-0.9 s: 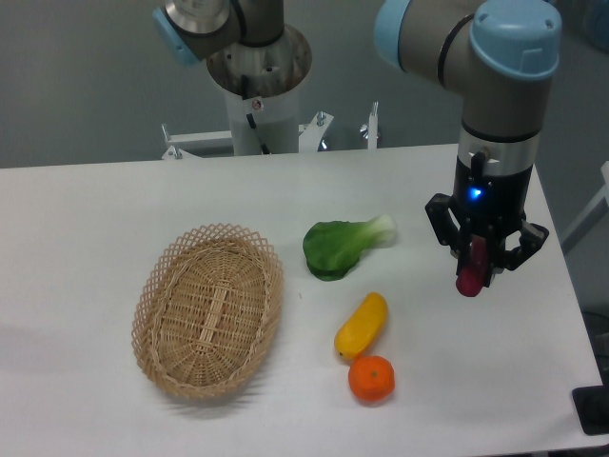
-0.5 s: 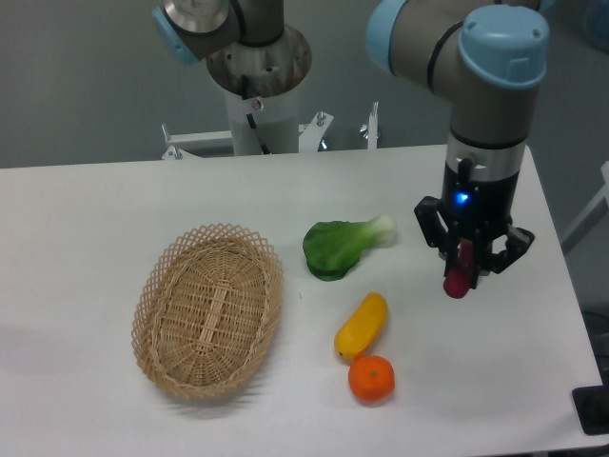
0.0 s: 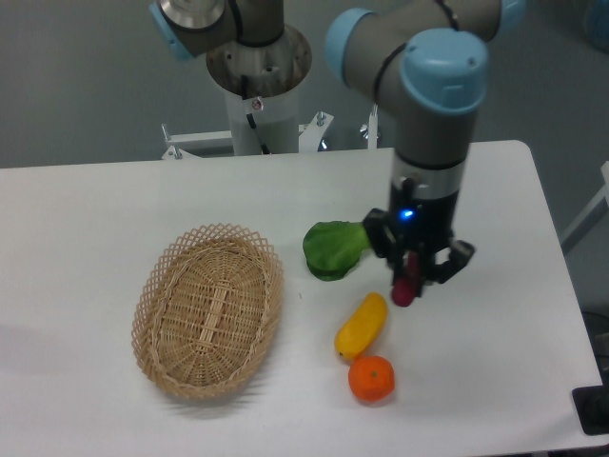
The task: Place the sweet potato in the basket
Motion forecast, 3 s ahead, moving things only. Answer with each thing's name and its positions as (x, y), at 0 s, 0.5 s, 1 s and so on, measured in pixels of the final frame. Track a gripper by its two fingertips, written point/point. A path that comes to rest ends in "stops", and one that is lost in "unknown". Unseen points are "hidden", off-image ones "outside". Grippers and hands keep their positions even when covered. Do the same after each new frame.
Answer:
purple sweet potato: (407, 278) (318, 302) (244, 319) (225, 313) (231, 324) stops
gripper: (414, 289)/(402, 283) (324, 315)/(312, 311) (243, 339)/(232, 334) (224, 325)/(215, 318) (236, 332)/(199, 304) (302, 349)/(253, 327) (436, 306)/(379, 285)

